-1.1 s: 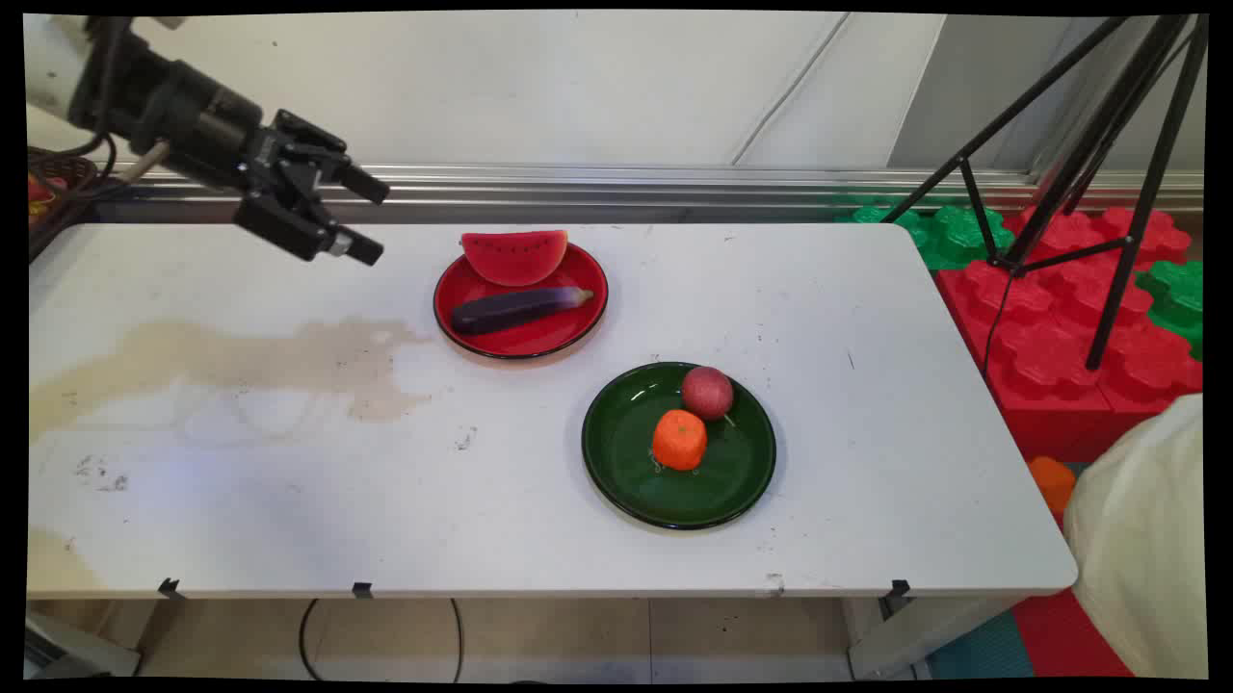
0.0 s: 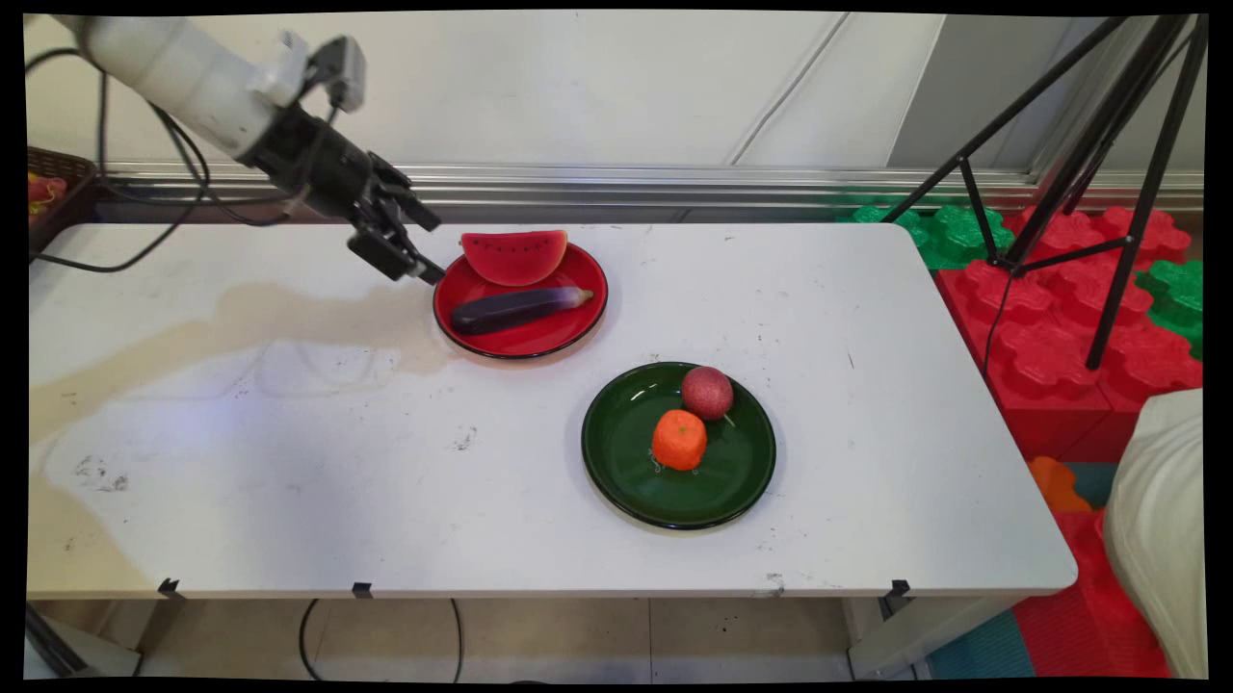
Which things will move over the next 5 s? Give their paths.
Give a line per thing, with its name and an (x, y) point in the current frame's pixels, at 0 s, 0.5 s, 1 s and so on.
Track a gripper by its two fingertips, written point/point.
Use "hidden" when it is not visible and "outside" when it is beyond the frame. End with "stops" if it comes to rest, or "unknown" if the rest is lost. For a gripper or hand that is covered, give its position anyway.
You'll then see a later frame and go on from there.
purple eggplant: (516, 308) (516, 308) (516, 308) (516, 308) (516, 308) (516, 307) (511, 297) (502, 279) (476, 267) (444, 281) (424, 309)
black robot gripper: (441, 279)/(437, 225) (464, 302)/(460, 251) (482, 325)/(476, 275) (485, 326)/(480, 284) (488, 327)/(484, 293) (490, 326)/(487, 299) (485, 317)/(481, 291) (474, 300)/(470, 275) (447, 290)/(443, 262) (411, 304)/(407, 274) (390, 332)/(388, 301)

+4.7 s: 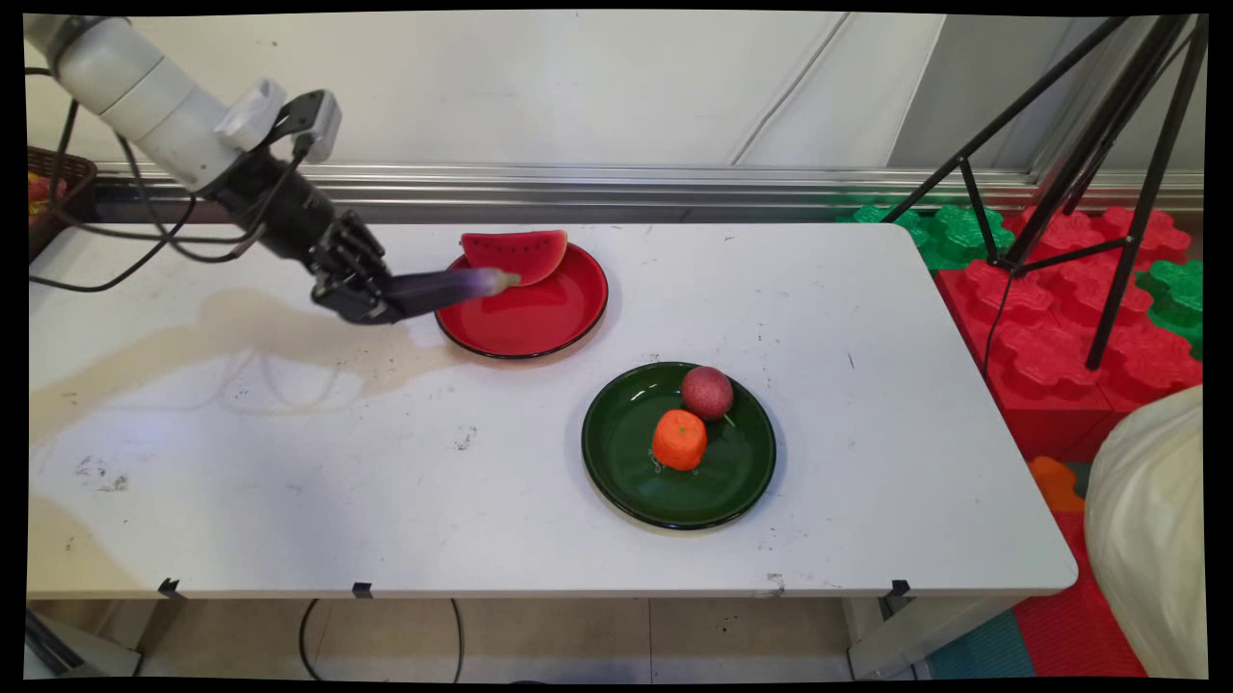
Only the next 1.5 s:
purple eggplant: (428, 293) (422, 324) (415, 356) (410, 381)
black robot gripper: (393, 316)/(389, 285) (388, 346)/(386, 314) (383, 376)/(384, 344) (380, 400)/(381, 368)

